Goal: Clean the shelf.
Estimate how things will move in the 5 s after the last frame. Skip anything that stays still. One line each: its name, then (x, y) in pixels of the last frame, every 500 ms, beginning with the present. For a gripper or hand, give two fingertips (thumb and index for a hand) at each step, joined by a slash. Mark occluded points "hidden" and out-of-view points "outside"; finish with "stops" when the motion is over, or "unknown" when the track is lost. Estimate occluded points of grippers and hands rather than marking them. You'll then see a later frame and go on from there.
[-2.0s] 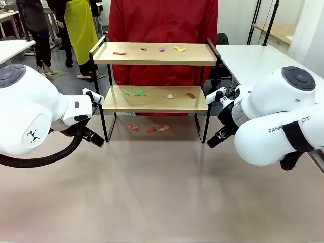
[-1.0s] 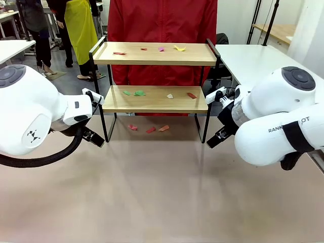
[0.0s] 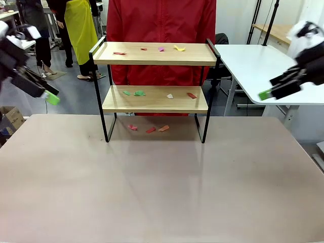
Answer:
robot's left gripper: (60, 103)/(61, 95) (56, 99)/(64, 88) (51, 96)/(59, 86) (54, 97)/(62, 87) (43, 93)/(53, 84) (36, 93)/(49, 83) (34, 91)/(47, 81) (31, 90)/(46, 79) (32, 91)/(46, 81) stops
robot's right gripper: (271, 85)/(260, 97) (295, 80)/(294, 94) (291, 84)/(289, 95) (292, 86)/(291, 97) (301, 82)/(302, 93) (302, 82)/(304, 92) (304, 80)/(307, 90) stops

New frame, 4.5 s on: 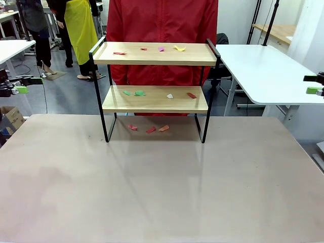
robot's left gripper: (33, 91)/(47, 82) (33, 91)/(47, 82) (33, 91)/(47, 82) (33, 91)/(47, 82) (32, 86)/(46, 78) (34, 22)/(44, 31) (55, 11)/(49, 22) (62, 45)/(47, 49) (63, 56)/(47, 59) (71, 57)/(55, 58) (83, 69)/(64, 69)

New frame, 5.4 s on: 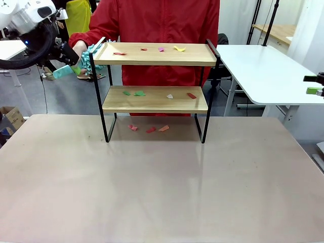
turquoise microfiber duster: (86, 60) (86, 60) (84, 59) (83, 62) (82, 63) (79, 62) (61, 80) (42, 99) (34, 114) (49, 128) (50, 129)
person's hand: (76, 61)/(85, 71) (76, 60)/(85, 71) (72, 59)/(82, 70) (71, 55)/(81, 75) outside outside outside outside outside outside outside
robot's left gripper: (78, 76)/(69, 76) (73, 77)/(71, 77) (71, 76)/(68, 75) (71, 76)/(68, 76) (71, 76)/(68, 76) (66, 74)/(63, 74) (10, 58)/(8, 56) outside outside outside outside

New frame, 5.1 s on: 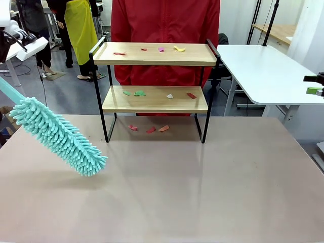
turquoise microfiber duster: (51, 130) (51, 130) (51, 130) (51, 130) (51, 130) (56, 132) (105, 145) (131, 141) (133, 148) (139, 148) (146, 147)
person's hand: outside outside (161, 89)/(155, 94) (162, 104)/(158, 112) (162, 110)/(158, 118) (162, 110)/(158, 118) outside outside outside outside outside
robot's left gripper: outside outside outside outside outside outside/(3, 84) (45, 120)/(48, 117) (67, 139)/(68, 136) (73, 147)/(74, 145) (90, 148)/(90, 145) (107, 158)/(105, 155)

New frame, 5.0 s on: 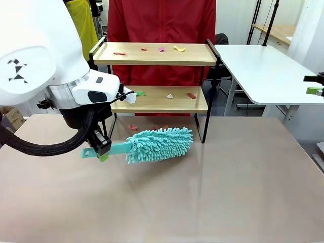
turquoise microfiber duster: (146, 147) (158, 141) (169, 136) (181, 131) (183, 128) (183, 129) (182, 129) (176, 129) (160, 130) (144, 130) (132, 129)
robot's left gripper: (107, 158)/(105, 155) (138, 166)/(134, 164) (159, 158)/(156, 157) (173, 155)/(169, 154) (183, 154)/(179, 153) (187, 161)/(183, 161) (188, 161)/(184, 161) (185, 161)/(181, 161) (167, 163)/(163, 163) (145, 165)/(142, 165) (118, 164)/(115, 164)

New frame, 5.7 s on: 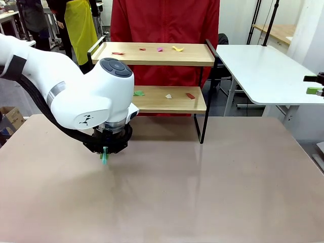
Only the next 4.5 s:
turquoise microfiber duster: (116, 129) (118, 127) (130, 128) (139, 130) (143, 133) (152, 139) (141, 144) (125, 144) (75, 126) (43, 126)
robot's left gripper: (109, 156)/(105, 156) (121, 152)/(117, 152) (123, 155)/(120, 155) (120, 153)/(117, 152) (102, 147)/(101, 145) (106, 154)/(106, 152) (88, 150)/(89, 147) (71, 141)/(72, 138) (16, 107)/(19, 104) outside

